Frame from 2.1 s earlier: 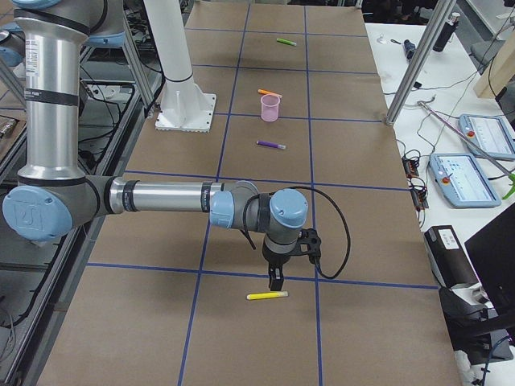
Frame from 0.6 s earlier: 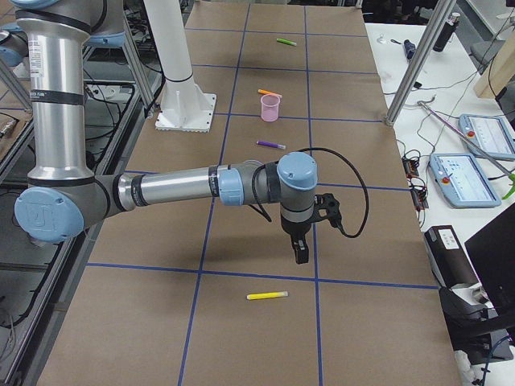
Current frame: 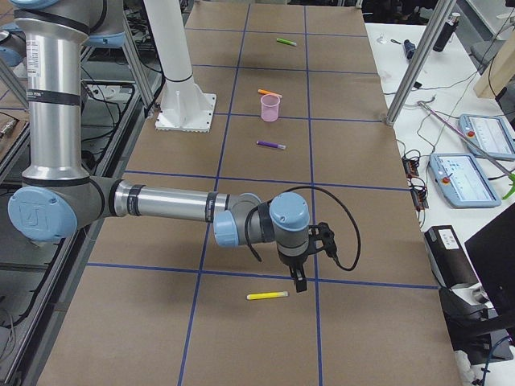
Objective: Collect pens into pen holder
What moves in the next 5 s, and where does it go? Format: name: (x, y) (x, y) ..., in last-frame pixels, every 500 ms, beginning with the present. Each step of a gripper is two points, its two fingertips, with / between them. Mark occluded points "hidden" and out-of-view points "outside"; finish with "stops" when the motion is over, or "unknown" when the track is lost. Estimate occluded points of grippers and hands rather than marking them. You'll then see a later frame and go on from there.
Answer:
yellow pen: (267, 295) (267, 295) (267, 295) (267, 295) (267, 295) (267, 295) (281, 267) (297, 235) (305, 184) (312, 132) (300, 117)
robot's left gripper: outside outside outside outside outside outside outside outside outside (303, 1)/(294, 5) (302, 2)/(293, 6)
robot's right gripper: (291, 258)/(299, 287) (285, 277)/(290, 305) (278, 281)/(281, 305) (276, 285)/(278, 302) (273, 288)/(275, 303) (272, 291)/(274, 301) (280, 283)/(281, 288) (302, 233)/(304, 237) (317, 172)/(320, 175) (316, 126)/(319, 129) (298, 93)/(300, 95)

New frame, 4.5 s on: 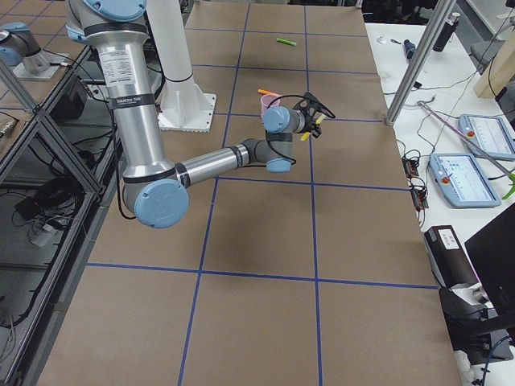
yellow pen: (312, 128) (299, 116) (286, 105) (274, 96) (272, 104) hidden hidden hidden (271, 106) stops
robot's left gripper: (303, 1)/(294, 6) (302, 2)/(293, 6) (302, 3)/(293, 7) (302, 3)/(293, 7) (302, 3)/(293, 7) (301, 7)/(292, 11) (301, 17)/(293, 21) (301, 29)/(294, 35) (299, 36)/(292, 43) (296, 40)/(291, 45) (293, 42)/(289, 45)
robot's right gripper: (315, 124)/(318, 126) (296, 91)/(299, 93) (283, 85)/(285, 87) (275, 86)/(281, 92) (275, 75)/(286, 87) (299, 82)/(309, 96) (316, 112)/(322, 129) (322, 147)/(327, 166) (323, 165)/(330, 186) stops

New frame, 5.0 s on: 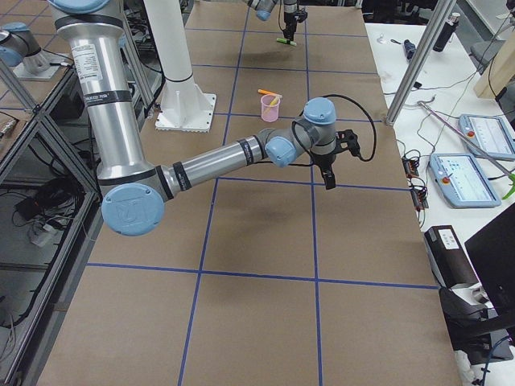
green pen: (286, 42) (289, 41) (291, 41) (293, 44) (295, 51) (292, 61) (283, 74) (274, 87) (270, 96) (270, 103) (270, 108)
robot's left gripper: (293, 42)/(289, 45) (291, 43)/(289, 45) (292, 43)/(290, 45) (300, 42)/(298, 43) (304, 48)/(301, 48) (292, 68)/(289, 68) (275, 86)/(272, 86) (274, 90)/(271, 90) (277, 93)/(273, 92) (285, 90)/(269, 90) (286, 84)/(271, 86)

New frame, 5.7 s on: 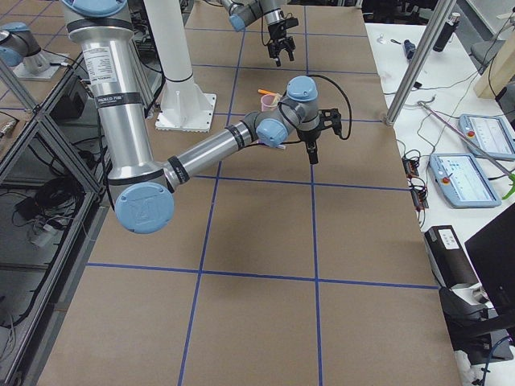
purple pen: (271, 145) (271, 145) (271, 145) (271, 145) (271, 145) (272, 145) (273, 144) (274, 143) (280, 135) (291, 114) (287, 102)
robot's left gripper: (293, 62)/(280, 67) (296, 48)/(287, 53) (296, 45)/(288, 51) (296, 44)/(287, 49) (296, 44)/(286, 49) (296, 43)/(287, 48) (296, 43)/(287, 48) (296, 43)/(287, 49) (296, 44)/(287, 50) (294, 50)/(285, 55) (295, 52)/(285, 58)
robot's right gripper: (311, 143)/(314, 163) (296, 136)/(297, 155) (288, 132)/(287, 148) (282, 130)/(278, 144) (279, 135)/(275, 148) (274, 139)/(271, 147) (272, 143)/(271, 150) (272, 145)/(272, 148) (281, 138)/(280, 141) (293, 110)/(293, 113) (289, 89)/(289, 92)

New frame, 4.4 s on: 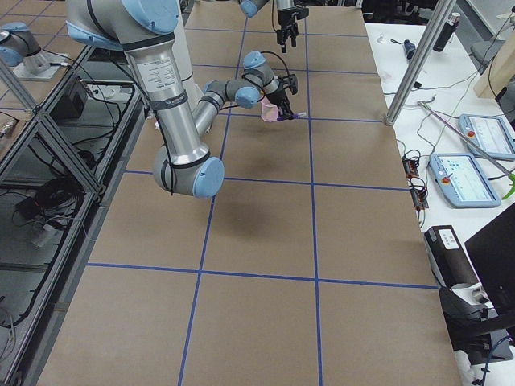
purple pen: (291, 117) (288, 104) (284, 92) (278, 94) (271, 101) (267, 105) stops
robot's left gripper: (295, 49)/(285, 54) (295, 52)/(285, 58) (295, 53)/(285, 59) (295, 53)/(286, 59) (295, 53)/(286, 59) (294, 54)/(285, 60) (288, 62)/(281, 69) (279, 76)/(273, 84) (274, 86)/(270, 91) (276, 93)/(272, 97) (275, 94)/(273, 97)
robot's right gripper: (292, 116)/(292, 119) (290, 91)/(290, 94) (286, 88)/(286, 91) (281, 90)/(282, 94) (278, 83)/(281, 95) (286, 82)/(289, 96) (305, 96)/(306, 111) (325, 121)/(329, 138) (333, 148)/(341, 167) (333, 162)/(343, 182) (333, 164)/(342, 183)

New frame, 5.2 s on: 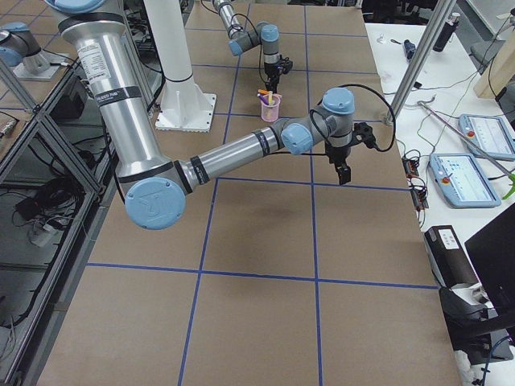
orange pen: (270, 93) (273, 87) (277, 81) (278, 83) (277, 87) (276, 91) (272, 94) (268, 95) (265, 96) (264, 100) (264, 104)
robot's left gripper: (275, 94)/(273, 97) (275, 95)/(274, 97) (282, 85)/(280, 86) (285, 83)/(282, 83) (285, 89)/(282, 89) (282, 93)/(279, 93) (277, 94)/(274, 94) (270, 98)/(267, 98) (270, 97)/(267, 97) (273, 97)/(265, 97) (277, 95)/(261, 93)

